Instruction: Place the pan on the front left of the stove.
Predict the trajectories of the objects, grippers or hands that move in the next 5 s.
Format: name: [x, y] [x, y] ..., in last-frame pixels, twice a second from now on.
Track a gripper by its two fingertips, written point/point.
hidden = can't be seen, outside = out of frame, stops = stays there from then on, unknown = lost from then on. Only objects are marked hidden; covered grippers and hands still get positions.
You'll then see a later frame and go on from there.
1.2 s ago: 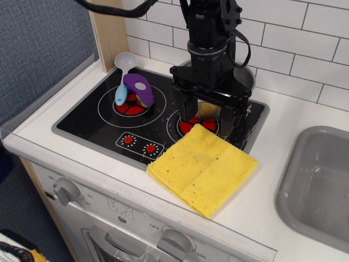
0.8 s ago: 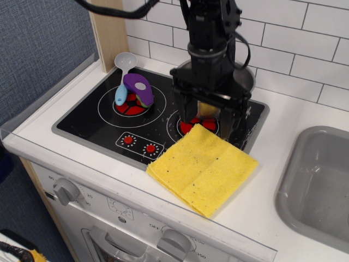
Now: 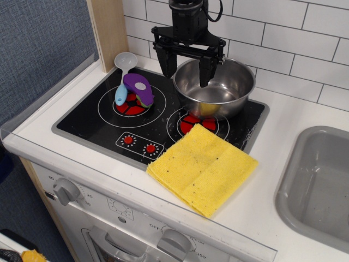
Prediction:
steel pan: [214, 88] [201, 85] [193, 85] [194, 86] [194, 86] [190, 85] [197, 86] [207, 87] [185, 94] [120, 108] [91, 105]
black robot gripper: [168, 77]/[204, 87] [168, 86]/[201, 94] [168, 81]/[201, 90] [165, 63]/[198, 72] [147, 77]/[179, 86] [149, 88]/[177, 98] [156, 86]/[176, 94] [165, 83]/[176, 88] [140, 90]/[146, 93] [74, 107]/[81, 110] [50, 105]/[56, 109]

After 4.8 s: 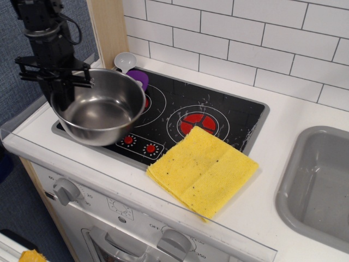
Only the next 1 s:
steel pan: [99, 107] [83, 109] [76, 114]
black robot gripper: [56, 108]/[62, 110] [43, 109]/[49, 112] [31, 111]/[48, 114]

